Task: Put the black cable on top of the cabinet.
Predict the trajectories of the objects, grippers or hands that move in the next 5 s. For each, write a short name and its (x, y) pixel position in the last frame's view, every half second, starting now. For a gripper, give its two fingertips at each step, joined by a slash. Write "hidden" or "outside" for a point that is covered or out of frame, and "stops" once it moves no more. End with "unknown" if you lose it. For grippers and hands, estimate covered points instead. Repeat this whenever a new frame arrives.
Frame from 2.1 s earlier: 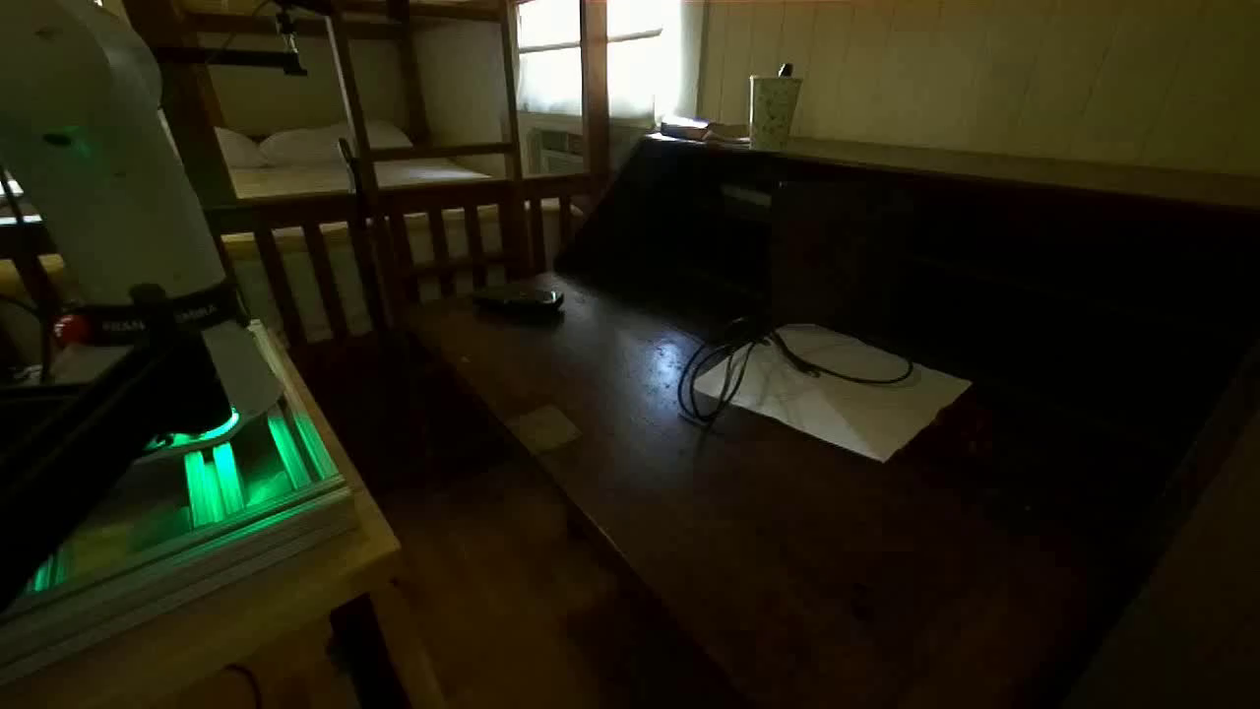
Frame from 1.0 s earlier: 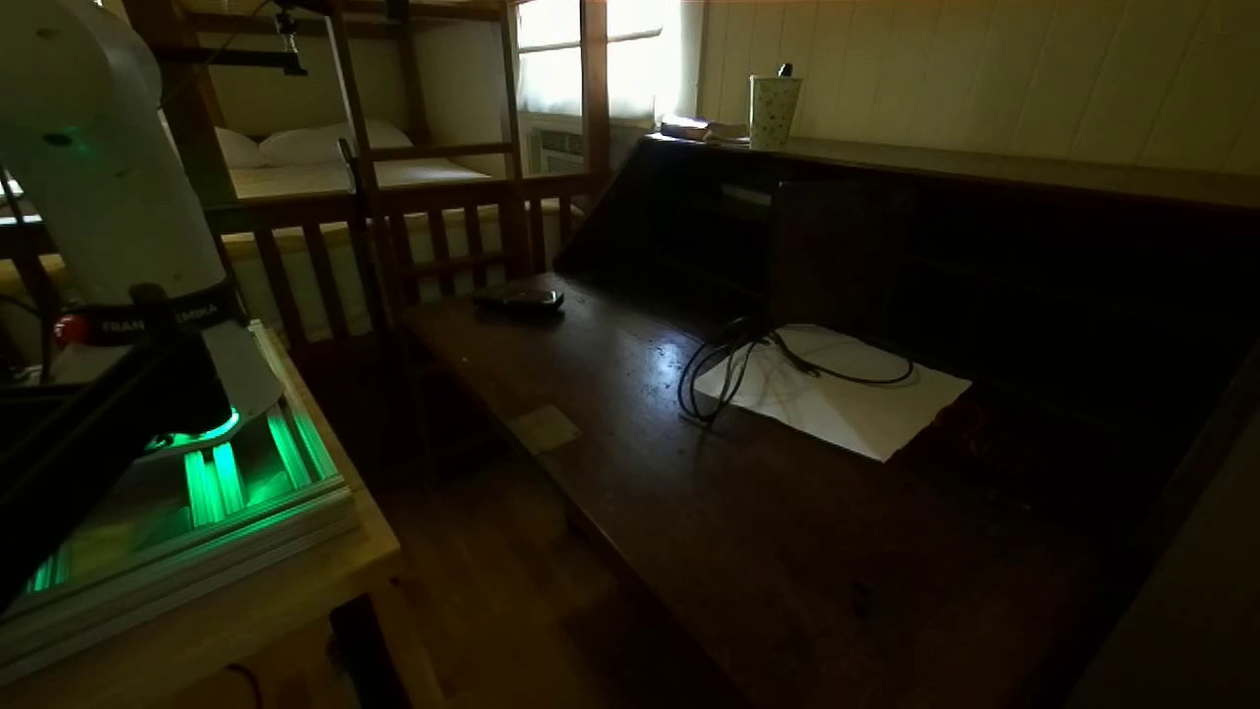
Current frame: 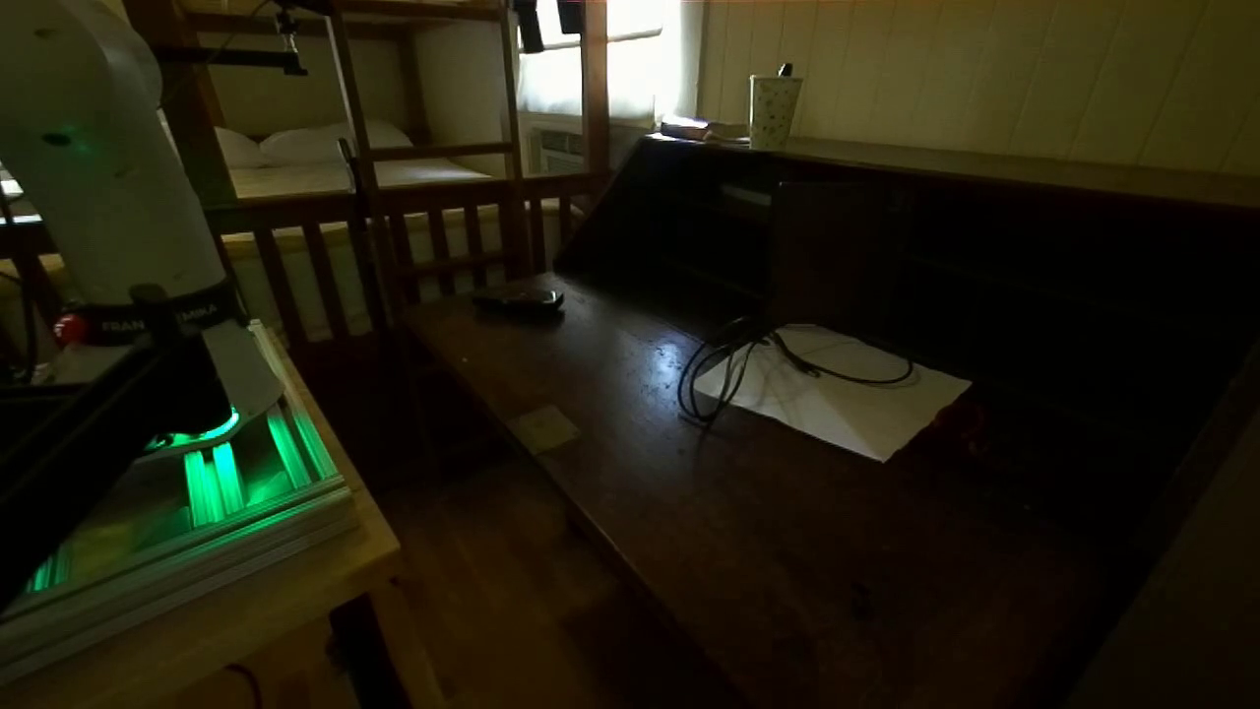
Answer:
black cable: (772, 370) (772, 370) (772, 370) (772, 370) (772, 370) (772, 370) (771, 370) (768, 372) (770, 332) (772, 288) (786, 116)
gripper: (577, 34)/(541, 54) (688, 138)/(646, 136) (710, 185)/(667, 178) (724, 191)/(677, 182) (770, 251)/(709, 236) (778, 315)/(721, 294) (771, 341)/(738, 327) (756, 339)/(740, 333) (752, 326)/(749, 325) (764, 210)/(760, 209) outside

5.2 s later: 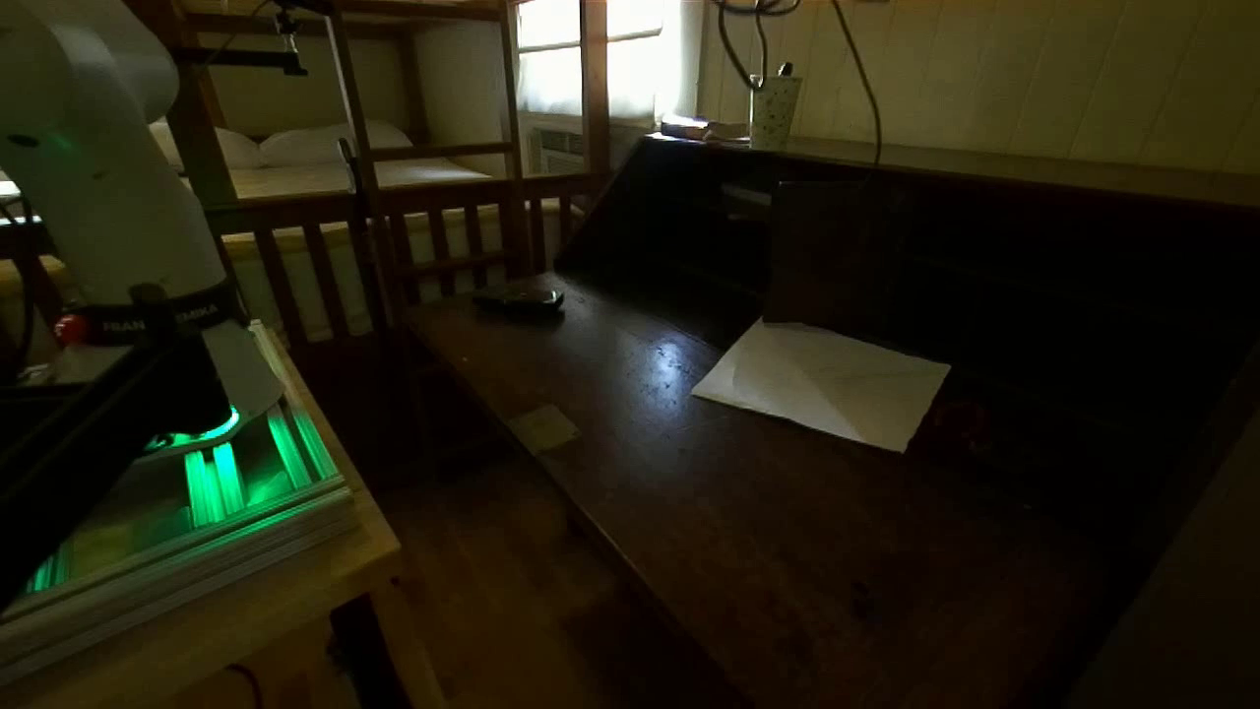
black cable: (791, 43) (816, 41) (819, 44) (865, 50) (919, 52) (1031, 35) (1019, 64) (990, 110) (975, 132) stops
gripper: outside outside outside outside outside outside outside (1007, 30)/(1003, 34) (970, 77)/(966, 79) (1025, 24)/(981, 53) outside

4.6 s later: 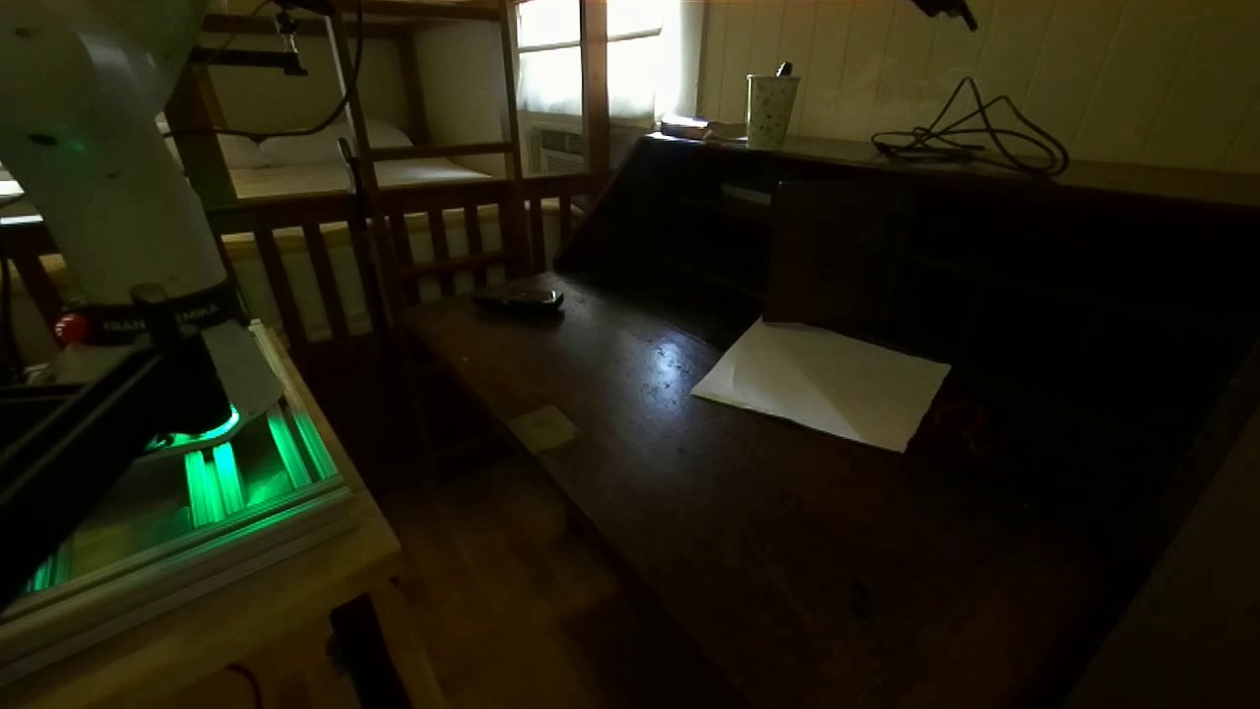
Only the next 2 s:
gripper: outside/(977, 27) outside outside (761, 6)/(715, 42) (688, 127)/(655, 146)

